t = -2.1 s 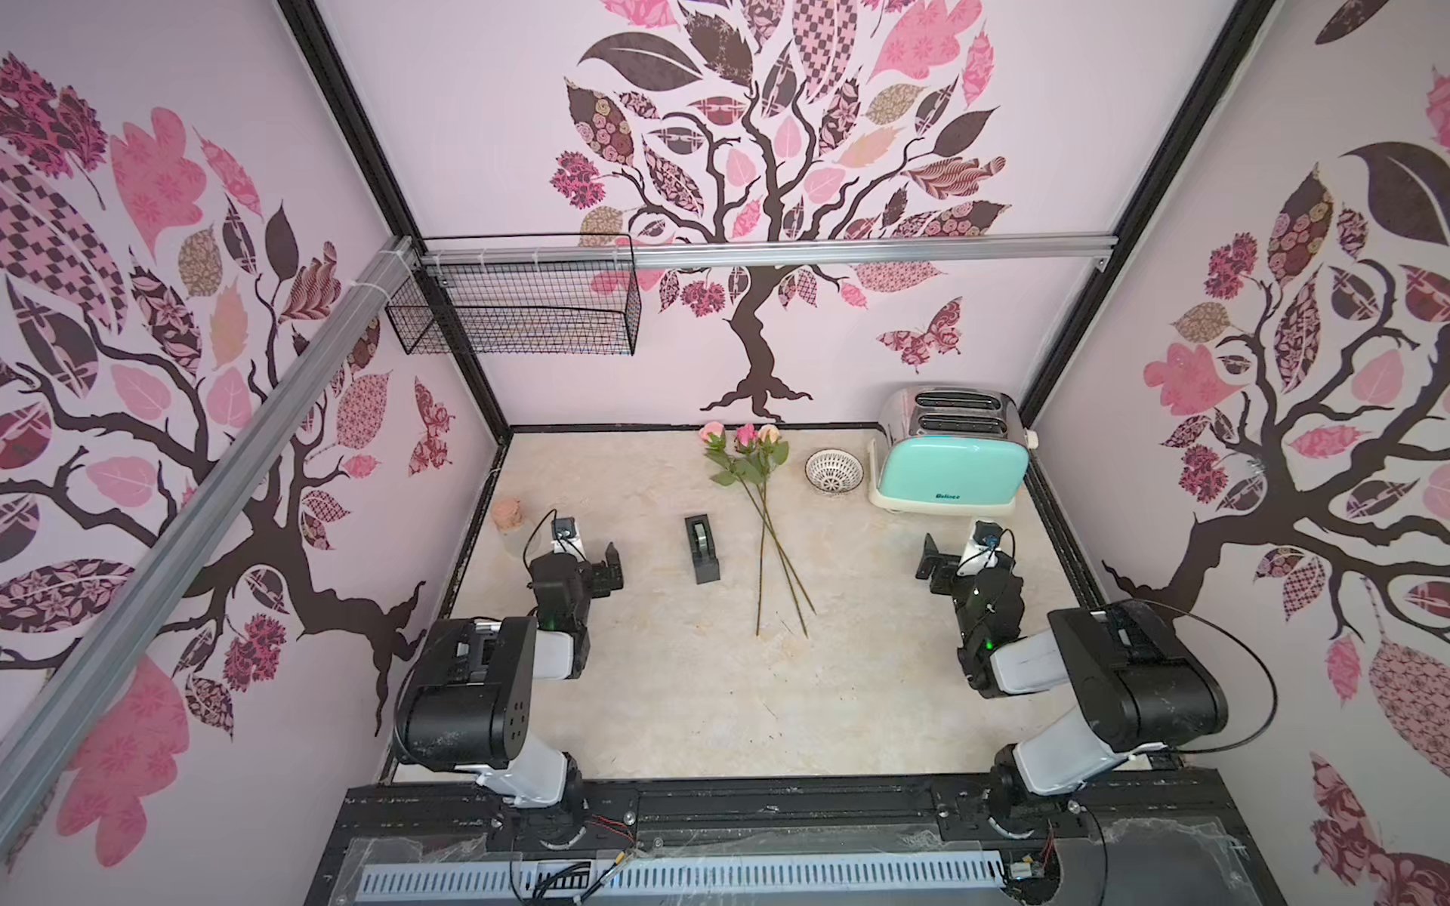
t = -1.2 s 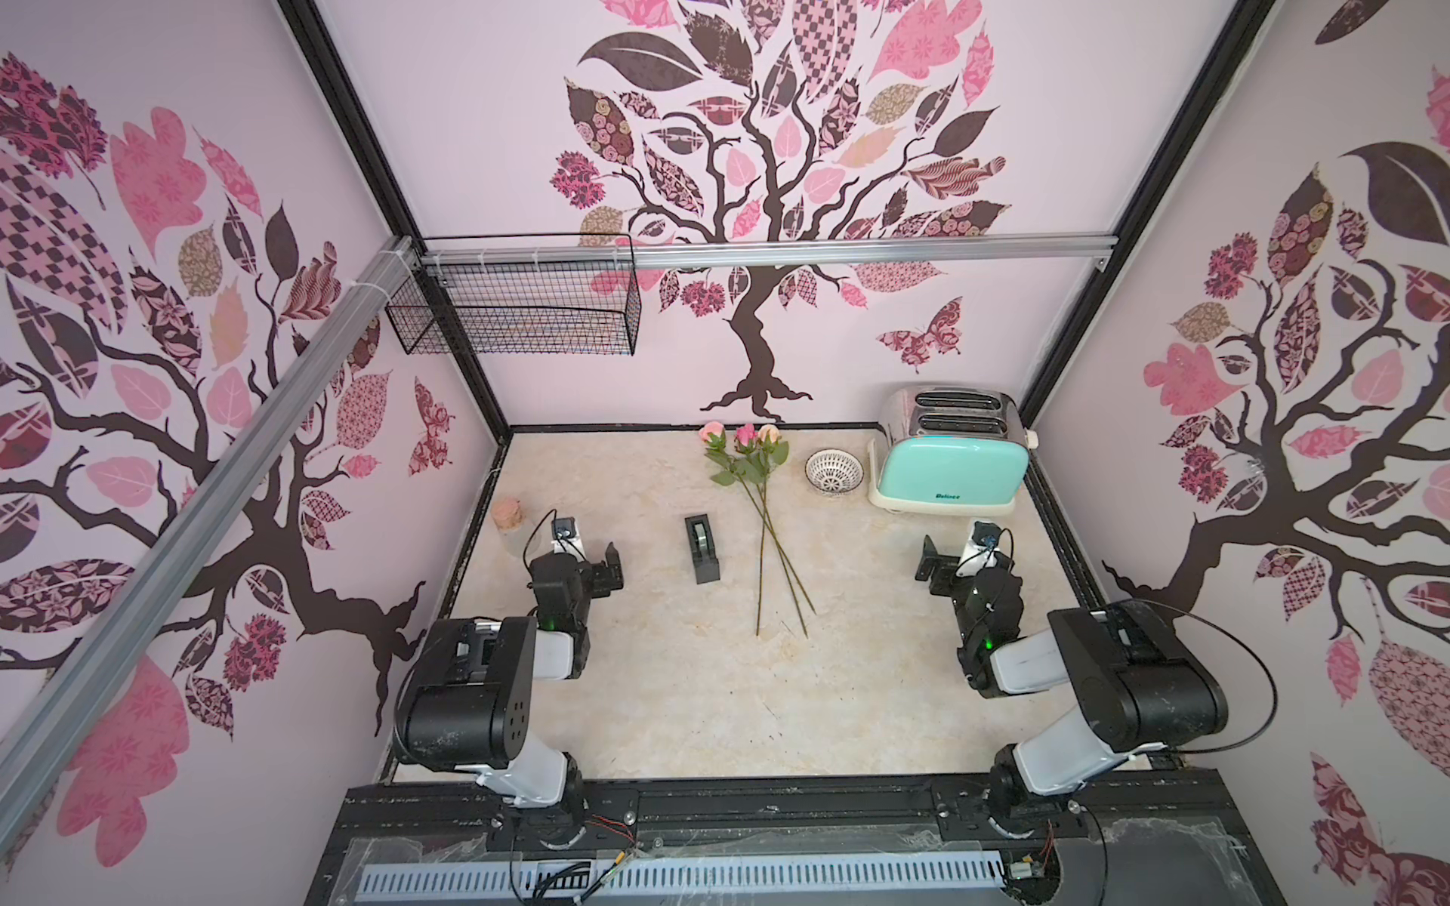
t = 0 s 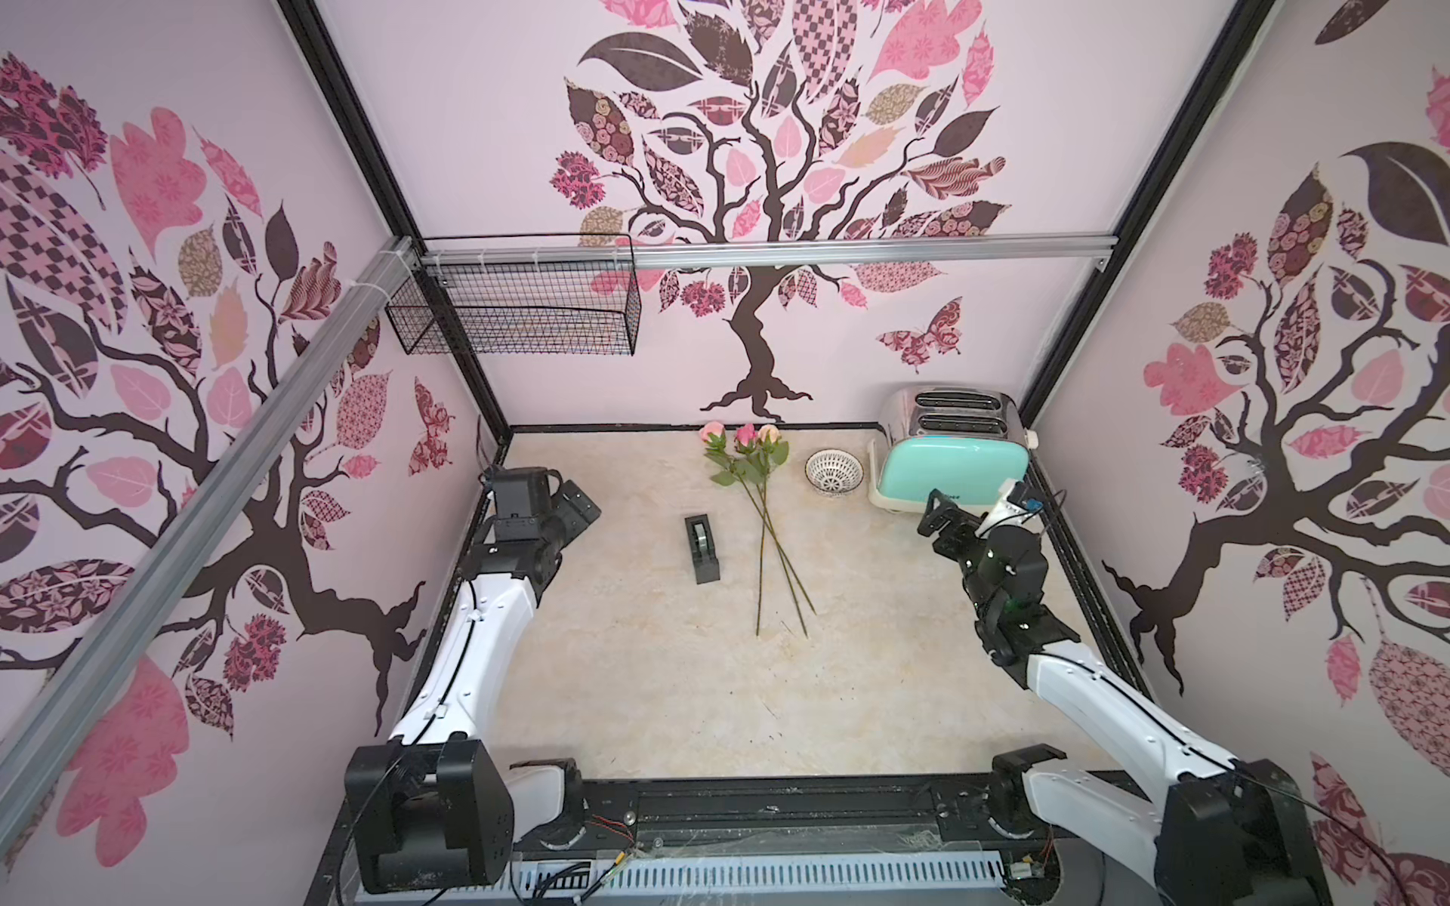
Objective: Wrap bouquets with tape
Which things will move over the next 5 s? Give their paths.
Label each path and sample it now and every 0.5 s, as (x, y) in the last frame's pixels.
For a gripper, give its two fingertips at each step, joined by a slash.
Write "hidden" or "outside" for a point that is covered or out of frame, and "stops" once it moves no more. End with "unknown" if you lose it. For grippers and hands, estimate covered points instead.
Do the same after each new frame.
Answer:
bouquet of roses: (754, 494) (754, 494) (754, 494) (755, 494) (761, 494) (768, 496) (783, 495) (823, 481) (834, 472) (837, 464) (837, 460)
robot's left gripper: (539, 536)/(584, 497) (581, 563)/(629, 531) (586, 572)/(634, 542) (586, 580)/(635, 549) (584, 583)/(633, 552) (584, 583)/(633, 552) (612, 574)/(653, 542) (695, 559)/(724, 543) (775, 558)/(806, 559) (792, 559)/(820, 564) (771, 535)/(799, 537)
robot's right gripper: (929, 492)/(977, 514) (830, 490)/(877, 503) (762, 494)/(801, 496) (744, 498)/(774, 497) (755, 499)/(770, 497) (759, 506)/(762, 506) (773, 504)/(775, 505) (814, 497)/(816, 498) (827, 484)/(828, 484) stops

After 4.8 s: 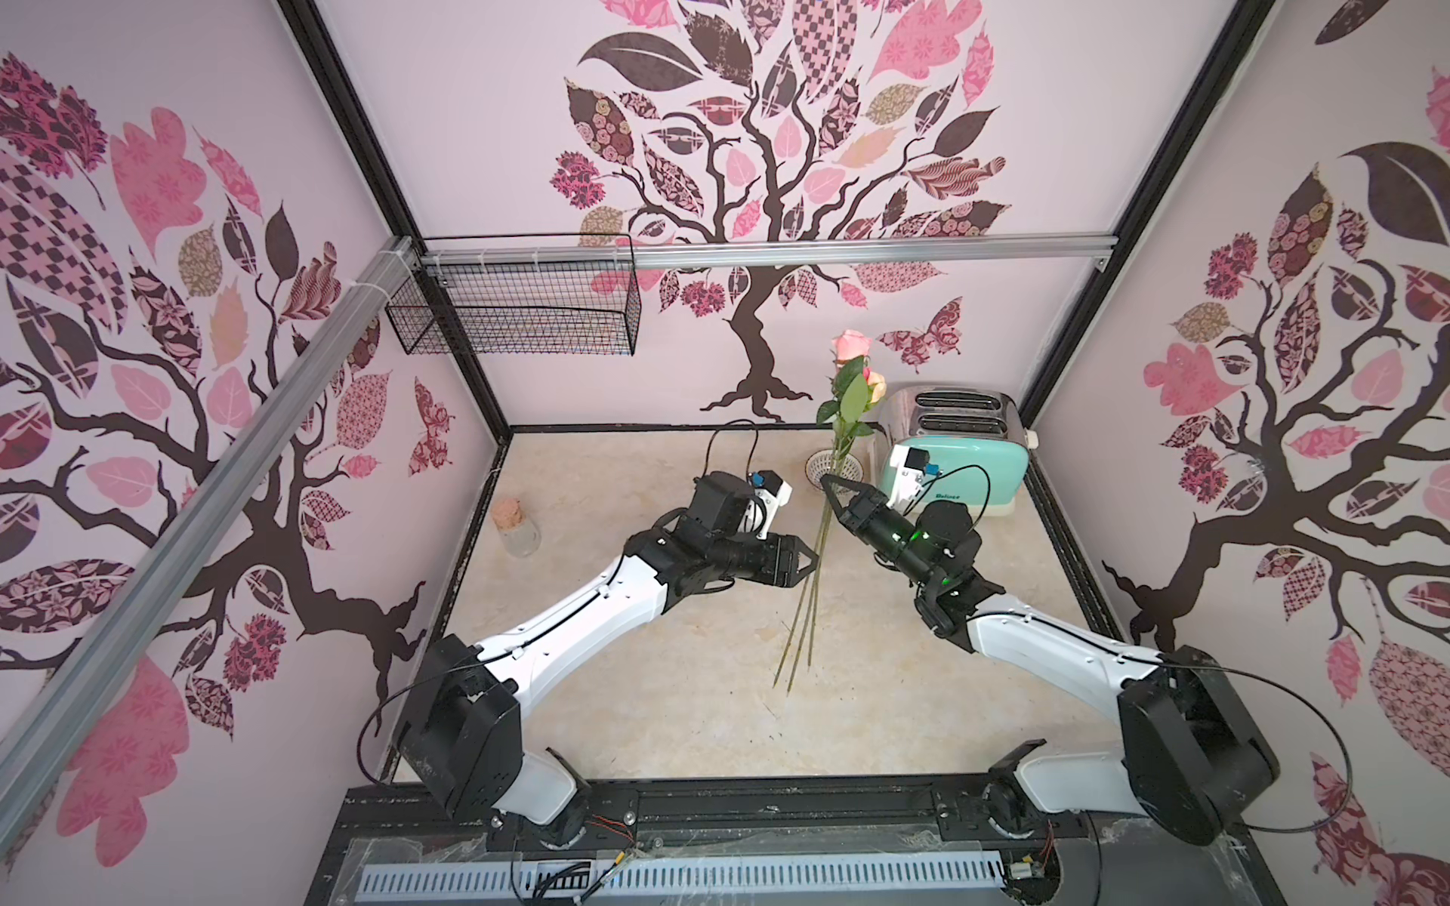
bouquet of roses: (838, 460) (835, 461) (832, 462) (826, 469) (822, 475) (826, 476) (824, 478) (835, 486) (865, 494) (890, 499) (902, 503)
robot's left gripper: (790, 556)/(818, 561) (797, 554)/(824, 559) (803, 559)/(827, 564) (806, 561)/(808, 562) (789, 567)/(791, 568) (789, 568)/(791, 569) (787, 572)/(789, 573) (752, 536)/(777, 543) (688, 549)/(712, 546) (680, 607)/(701, 593) (706, 581)/(717, 568)
robot's right gripper: (822, 478)/(823, 479) (821, 481)/(822, 482) (818, 483)/(820, 484) (816, 486)/(820, 490) (813, 497)/(821, 504) (800, 507)/(804, 511) (794, 512)/(794, 513) (799, 514)/(800, 515) (829, 517)/(830, 518) (858, 522)/(859, 523) (863, 522)/(864, 522)

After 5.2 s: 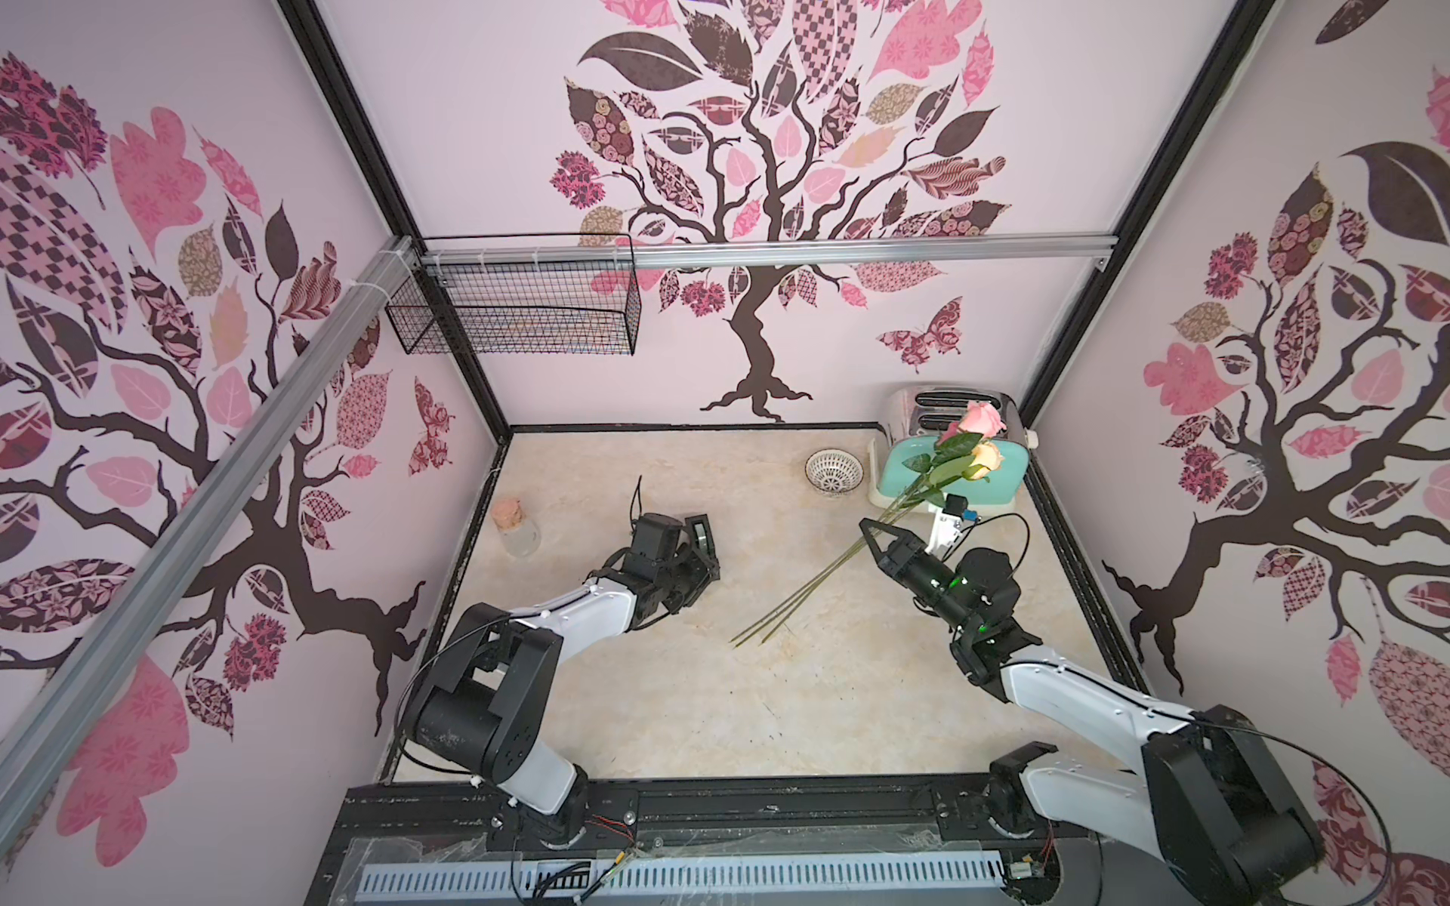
bouquet of roses: (902, 503) (902, 503) (899, 504) (887, 509) (867, 518) (834, 531) (810, 532) (797, 531) (791, 532) stops
robot's left gripper: (709, 579)/(718, 567) (708, 579)/(716, 568) (714, 568)/(715, 567) (724, 537)/(725, 536) stops
robot's right gripper: (863, 522)/(864, 522) (862, 522)/(862, 523) (861, 522)/(861, 523) (852, 524)/(853, 524) (826, 536)/(826, 537) (804, 537)/(804, 539) (775, 528)/(775, 529) (755, 525)/(755, 526) stops

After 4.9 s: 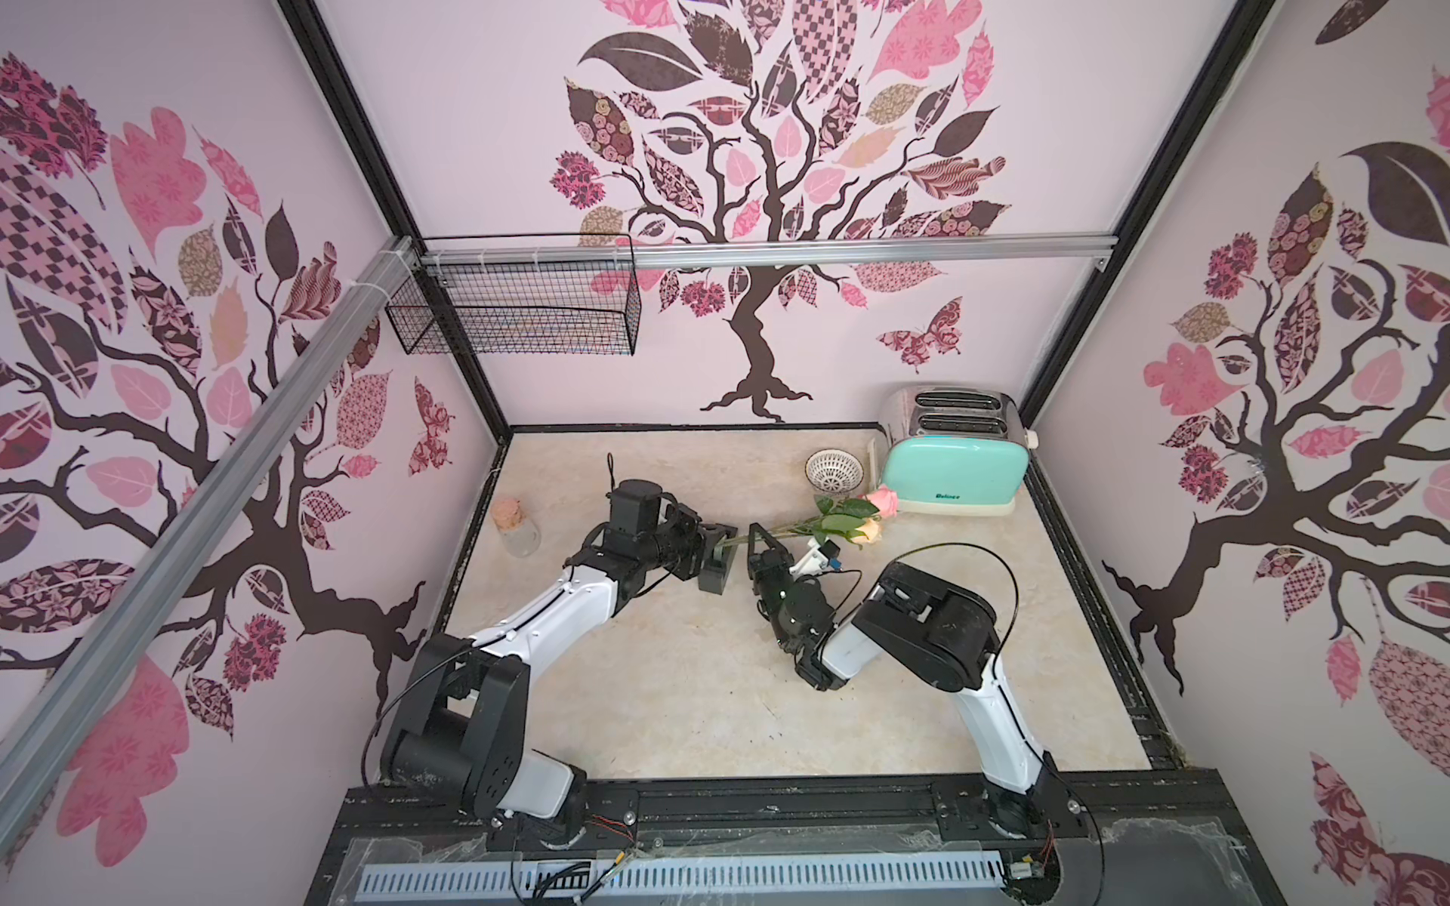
robot's left gripper: (724, 531)/(724, 530) (725, 534)/(725, 533) (726, 550)/(726, 548) (724, 558)/(727, 536) (702, 556)/(711, 536) (673, 518)/(691, 513) (661, 520)/(688, 527) (695, 532)/(696, 533) (707, 533)/(708, 533) (708, 544)/(710, 544) (682, 518)/(690, 520)

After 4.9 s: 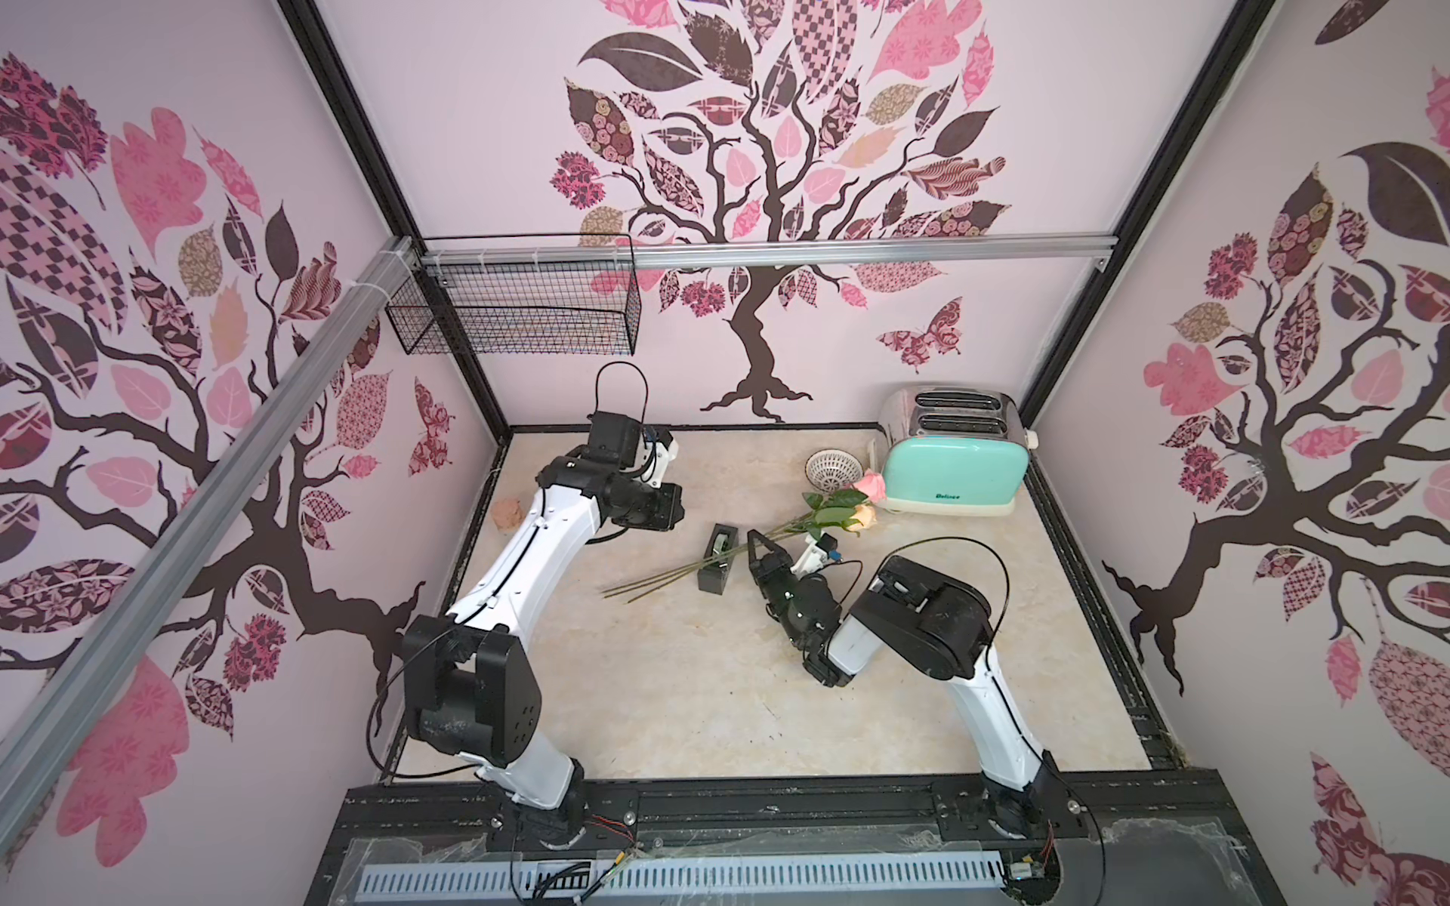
robot's left gripper: (679, 514)/(684, 515) (697, 538)/(707, 542) (712, 553)/(720, 558) (711, 554)/(719, 559) (717, 549)/(725, 554) (716, 550)/(724, 556) (717, 551)/(726, 557) (716, 557)/(725, 563) stops

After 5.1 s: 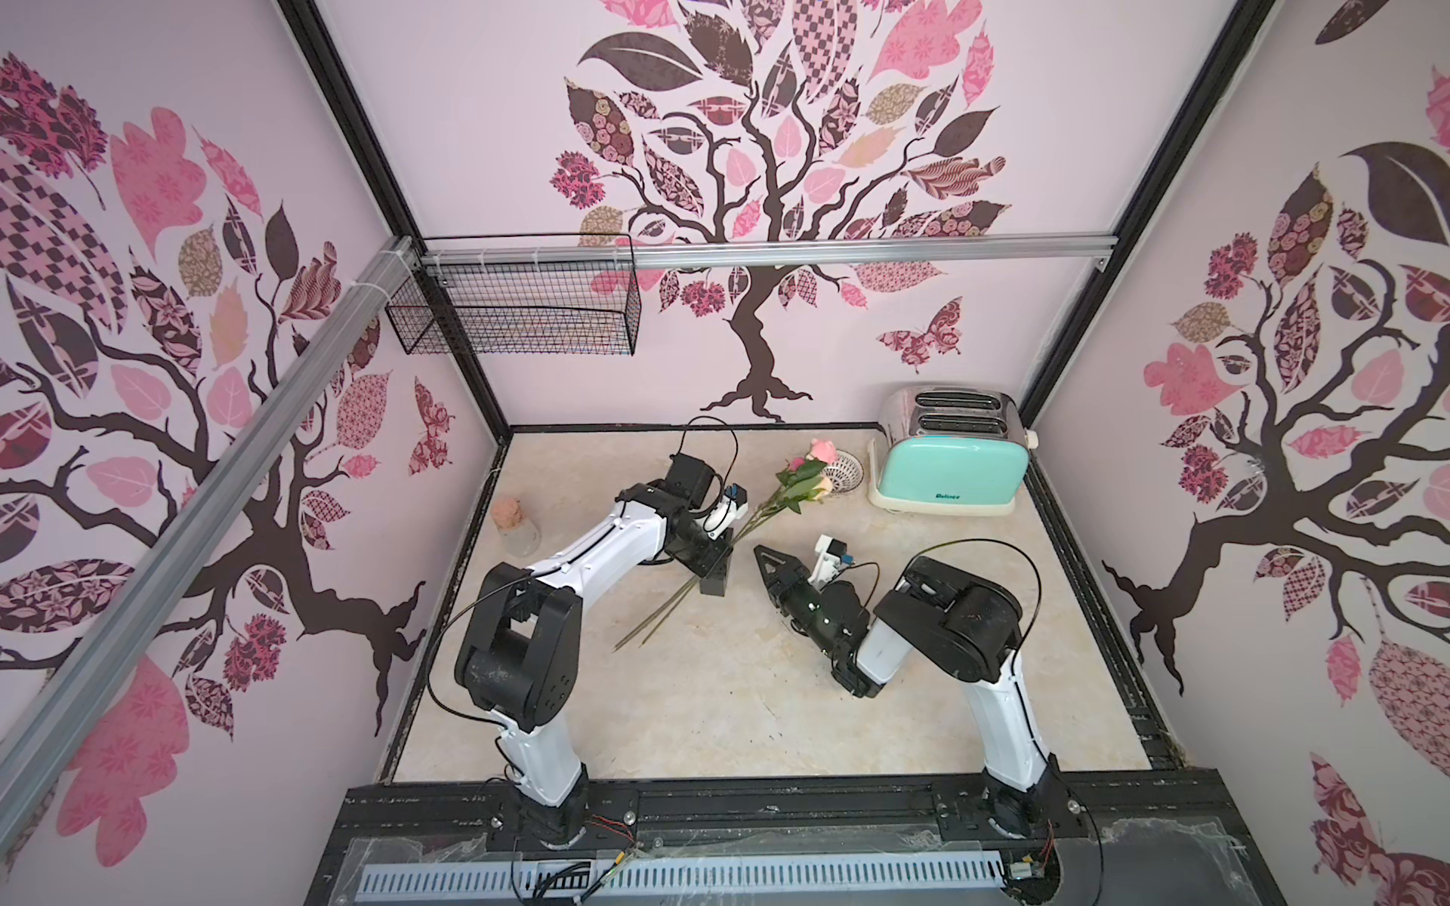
bouquet of roses: (759, 519) (771, 503) (778, 497) (768, 487) (762, 485) (758, 488) (757, 499) (758, 511) stops
robot's left gripper: (717, 560)/(718, 562) (760, 540)/(761, 542) (746, 543)/(747, 544) (728, 531)/(730, 532) (727, 531)/(729, 532) (723, 535)/(724, 535) (710, 544)/(712, 545) (712, 546)/(713, 547) (716, 547)/(717, 549) (715, 551)/(716, 552) (689, 517)/(699, 522)
robot's right gripper: (758, 548)/(761, 558) (803, 571)/(808, 581) (794, 571)/(795, 573) (764, 558)/(766, 560) (738, 544)/(740, 546) (732, 537)/(739, 542) (763, 549)/(774, 557) (752, 523)/(760, 539) (738, 511)/(743, 525) (733, 523)/(734, 525) (741, 523)/(741, 525)

